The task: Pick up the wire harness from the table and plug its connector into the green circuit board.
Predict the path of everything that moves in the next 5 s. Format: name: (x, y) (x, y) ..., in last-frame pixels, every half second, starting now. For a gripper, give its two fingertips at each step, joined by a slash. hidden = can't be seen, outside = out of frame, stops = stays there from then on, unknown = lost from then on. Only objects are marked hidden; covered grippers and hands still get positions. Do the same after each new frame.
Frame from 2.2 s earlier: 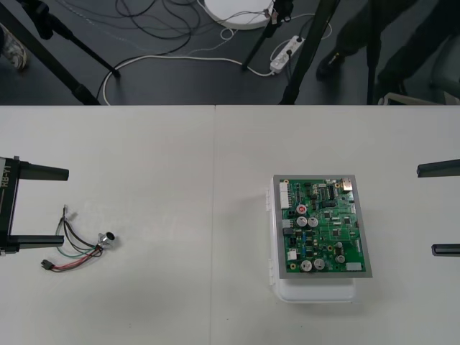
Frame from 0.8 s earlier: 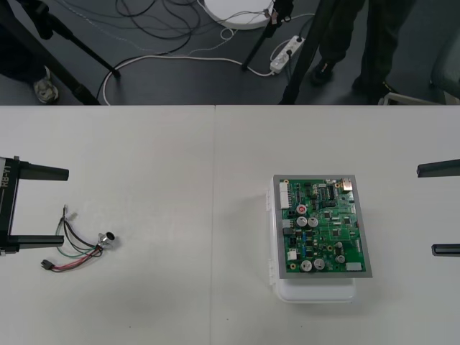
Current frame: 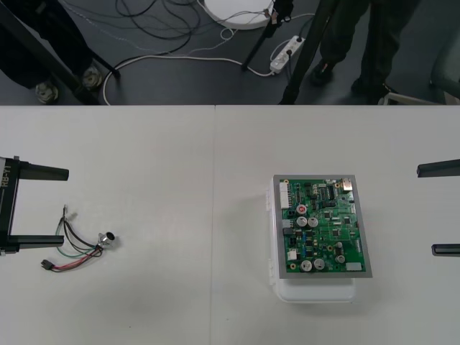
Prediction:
robot's left gripper: (60, 236)/(65, 179) (60, 236)/(65, 179) (60, 236)/(65, 179) (60, 236)/(65, 179) (62, 245)/(67, 188) (47, 252)/(59, 194) (21, 256)/(51, 201) (9, 232)/(48, 197) (24, 209)/(59, 200) (37, 201)/(64, 210) (39, 203)/(59, 223)
robot's right gripper: (431, 246)/(419, 176) (431, 246)/(419, 176) (431, 246)/(419, 176) (434, 242)/(424, 175) (454, 222)/(450, 156) (439, 242)/(439, 180) (413, 246)/(413, 189) (397, 256)/(396, 198) (394, 251)/(395, 194) (395, 258)/(389, 200) (393, 265)/(384, 206)

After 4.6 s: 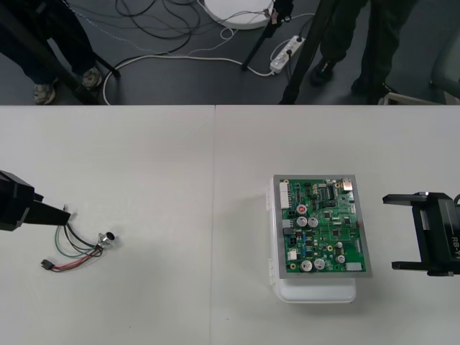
robot's left gripper: (40, 200)/(63, 216) (40, 202)/(57, 227) (47, 212)/(59, 237) (61, 215)/(65, 247) (70, 223)/(77, 249) (80, 223)/(88, 246) (87, 226)/(95, 249) (88, 227)/(100, 251) (96, 230)/(109, 255) (99, 227)/(113, 253) (101, 229)/(115, 254)
robot's right gripper: (394, 260)/(388, 202) (392, 265)/(383, 206) (392, 267)/(383, 209) (391, 266)/(382, 208) (390, 266)/(381, 208) (386, 266)/(378, 208) (386, 263)/(379, 205) stops

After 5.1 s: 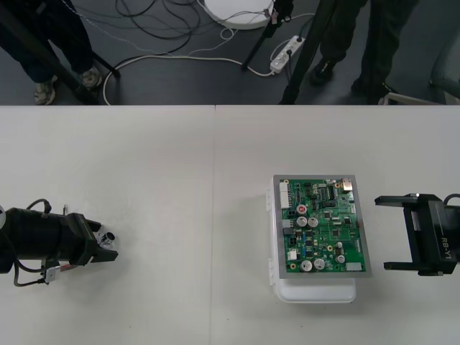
wire harness with metal connector: (79, 243) (80, 244) (83, 242) (86, 240) (89, 234) (91, 226) (95, 218) (90, 207) (90, 198) (105, 201) (138, 194)
robot's left gripper: (101, 229)/(115, 255) (107, 242)/(111, 250) (107, 241)/(112, 250) (112, 236)/(117, 244) (112, 230)/(116, 239) (115, 217)/(119, 226) (118, 195)/(124, 196) (107, 176)/(114, 169) (110, 166)/(119, 159) (122, 167)/(130, 154) (148, 162)/(154, 146)

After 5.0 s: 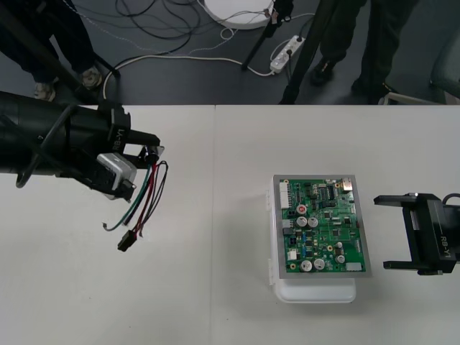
wire harness with metal connector: (138, 194) (156, 186) (174, 175) (194, 162) (216, 175) (239, 173) (260, 153) (268, 143) (273, 136) (277, 134) (279, 132)
robot's left gripper: (148, 162)/(154, 146) (165, 152)/(168, 135) (175, 147)/(177, 129) (193, 134)/(192, 114) (214, 148)/(213, 129) (227, 149)/(223, 132) (241, 139)/(234, 124) (245, 134)/(237, 119) (242, 127)/(232, 114) (251, 130)/(240, 119) (252, 128)/(241, 117)
robot's right gripper: (386, 260)/(379, 203) (386, 260)/(379, 203) (386, 260)/(379, 203) (386, 260)/(378, 203) (386, 260)/(378, 203) (386, 259)/(377, 203) (386, 259)/(376, 203) (385, 260)/(374, 204) (381, 254)/(366, 202) (363, 217)/(355, 167) (363, 197)/(365, 150)

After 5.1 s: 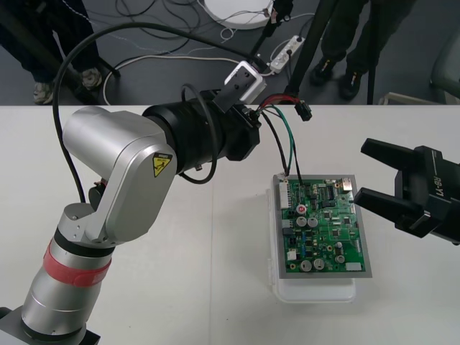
wire harness with metal connector: (280, 132) (288, 129) (292, 131) (294, 132) (294, 130) (296, 135) (297, 134) stops
robot's left gripper: (254, 127)/(243, 116) (262, 123)/(251, 112) (266, 125)/(255, 113) (269, 125)/(258, 113) (269, 122)/(258, 111) (273, 128)/(262, 118) (274, 126)/(263, 116) (276, 126)/(265, 116) (277, 126)/(266, 115) stops
robot's right gripper: (359, 193)/(365, 147) (328, 162)/(354, 127) (329, 145)/(368, 125) (332, 139)/(376, 131) (306, 147)/(344, 126) (318, 140)/(356, 118) (296, 131)/(339, 100) (295, 138)/(336, 110) (299, 124)/(341, 97) (301, 117)/(344, 91) (304, 115)/(342, 92)

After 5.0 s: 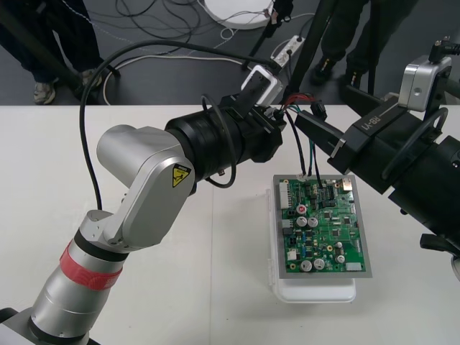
wire harness with metal connector: (300, 133) (303, 130) (306, 132) (308, 133) (310, 136) (328, 124) (373, 114) (407, 137) (404, 158) (393, 178) (361, 169)
robot's left gripper: (280, 126)/(269, 116) (280, 125)/(269, 115) (284, 128)/(265, 112) (292, 136)/(258, 104) (290, 138)/(256, 105) (278, 150)/(248, 118) (260, 165)/(234, 132) (251, 187)/(233, 143) (229, 179)/(217, 136) (220, 195)/(220, 145) (225, 201)/(230, 135)
robot's right gripper: (304, 115)/(342, 92) (322, 105)/(326, 102) (321, 105)/(326, 102) (321, 105)/(326, 102) (320, 108)/(324, 105) (347, 100)/(351, 96) (406, 86)/(409, 81) outside outside (457, 164)/(454, 154) (417, 150)/(415, 141)

